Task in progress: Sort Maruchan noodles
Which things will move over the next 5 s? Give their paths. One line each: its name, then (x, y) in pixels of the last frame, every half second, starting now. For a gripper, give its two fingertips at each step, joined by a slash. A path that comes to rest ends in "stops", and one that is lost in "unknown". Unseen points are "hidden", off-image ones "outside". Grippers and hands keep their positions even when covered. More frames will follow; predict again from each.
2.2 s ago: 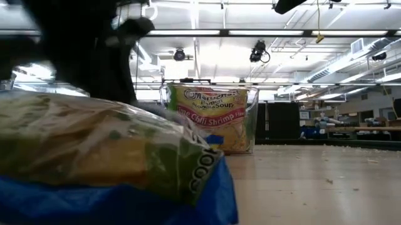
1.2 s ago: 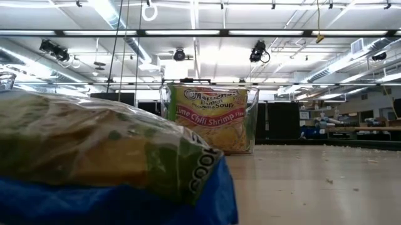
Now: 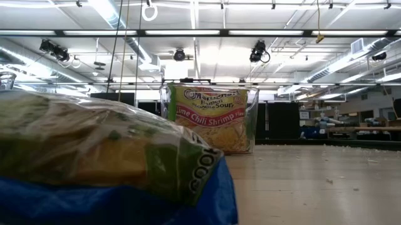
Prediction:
blue soy sauce ramen packet: hidden hidden hidden hidden hidden (256, 13) (259, 38) (249, 50) (274, 129) (279, 145) (279, 145)
robot's left gripper: outside outside outside outside outside outside (241, 22)/outside (246, 39)/(257, 22) (226, 22)/(227, 16) (238, 5)/outside (314, 59)/(351, 48)
robot's right gripper: outside outside outside outside outside (282, 12)/(277, 21) (281, 45)/(274, 52) (255, 35)/(251, 45) outside (380, 4)/(333, 25) outside/(360, 5)

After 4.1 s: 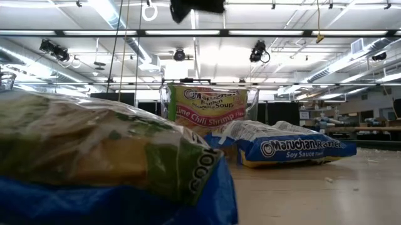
blue soy sauce ramen packet: (279, 145) (279, 145) (279, 145) (279, 145) (281, 145) (236, 90) hidden hidden hidden hidden hidden
robot's left gripper: (224, 14)/(225, 7) (251, 14)/outside (309, 75)/(341, 74) (293, 114)/(316, 125) (284, 140)/(290, 147) (267, 73)/(267, 73) outside outside stops
robot's right gripper: outside (386, 11)/(337, 31) outside/(372, 1) outside outside outside outside outside outside outside/(210, 0) outside

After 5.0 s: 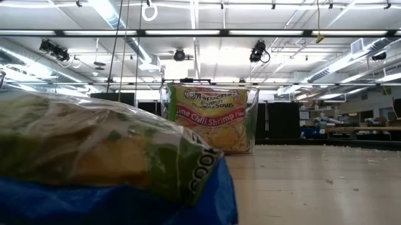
robot's right gripper: outside outside outside outside outside outside/(126, 7) outside/(132, 1) outside outside outside outside

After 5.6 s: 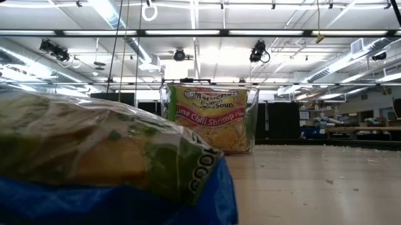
blue soy sauce ramen packet: (107, 162) (107, 162) (107, 162) (107, 162) (121, 163) (127, 165) (117, 93) hidden hidden hidden hidden
robot's left gripper: outside outside (93, 12)/outside outside outside/(78, 110) (15, 185)/(97, 131) (116, 95)/(120, 91) outside outside outside outside
robot's right gripper: outside/(149, 16) (218, 5)/(208, 27) outside outside outside outside outside outside outside outside/(205, 8) outside

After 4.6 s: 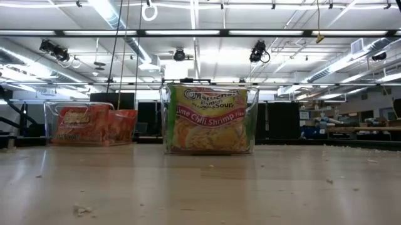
robot's right gripper: outside/(205, 9) outside outside outside/(400, 20) outside outside outside outside outside outside outside

